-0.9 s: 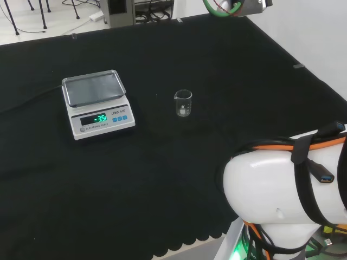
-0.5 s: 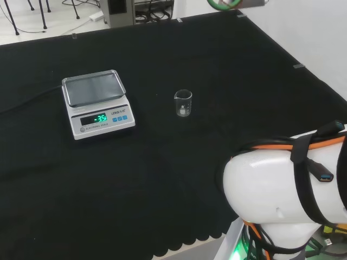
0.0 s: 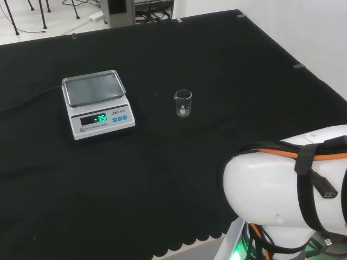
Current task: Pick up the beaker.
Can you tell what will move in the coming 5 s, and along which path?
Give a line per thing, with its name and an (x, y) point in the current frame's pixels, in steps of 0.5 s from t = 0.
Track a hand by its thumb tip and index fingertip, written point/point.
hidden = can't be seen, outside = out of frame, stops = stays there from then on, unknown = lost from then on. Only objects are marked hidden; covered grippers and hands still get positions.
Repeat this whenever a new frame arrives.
robot hand: outside outside outside outside (157, 29)/(162, 5) (159, 47)/(163, 24) (161, 65)/(164, 43) (163, 79)/(166, 58) (164, 87)/(166, 64) (162, 97)/(164, 70) (167, 107)/(169, 81)

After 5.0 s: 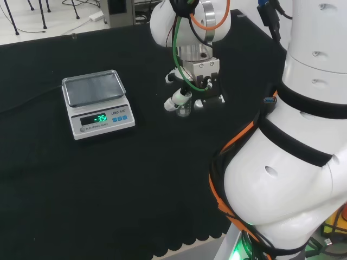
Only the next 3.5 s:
robot hand: (167, 107)/(169, 81) (168, 105)/(169, 80) (173, 107)/(173, 84) (176, 108)/(175, 89) (176, 107)/(175, 96) (177, 108)/(175, 95) (171, 112)/(171, 94) (173, 108)/(171, 99)

